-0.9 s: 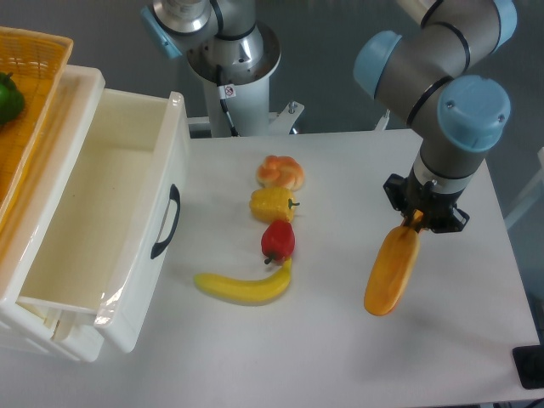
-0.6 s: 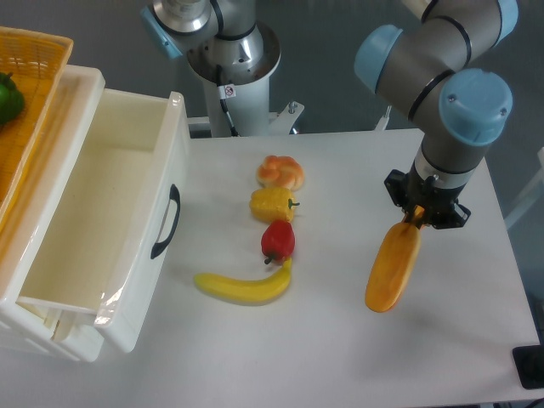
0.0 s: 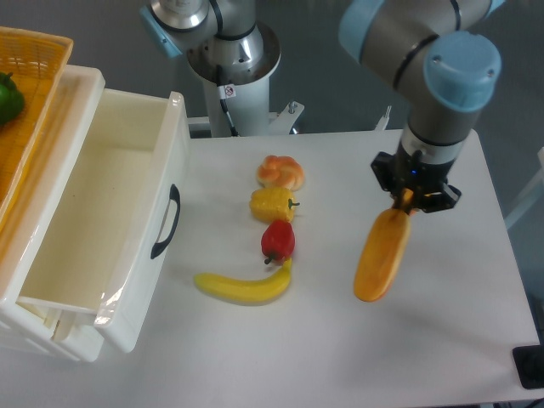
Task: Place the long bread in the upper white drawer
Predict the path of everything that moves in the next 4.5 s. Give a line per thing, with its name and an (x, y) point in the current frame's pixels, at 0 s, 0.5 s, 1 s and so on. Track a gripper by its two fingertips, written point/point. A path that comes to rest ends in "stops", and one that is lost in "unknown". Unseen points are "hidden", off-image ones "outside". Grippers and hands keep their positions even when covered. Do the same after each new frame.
long orange bread: (383, 250) (330, 249) (239, 234) (151, 210) (104, 201) (98, 206) (104, 218) (108, 221) stops
gripper: (407, 208)/(407, 208) (344, 206)/(344, 206) (256, 187)/(256, 187) (151, 158)/(151, 158) (125, 154)/(125, 154) (129, 167)/(115, 160) (149, 182)/(98, 153) (168, 189)/(116, 161) (297, 204)/(242, 180) (375, 230)/(329, 206)

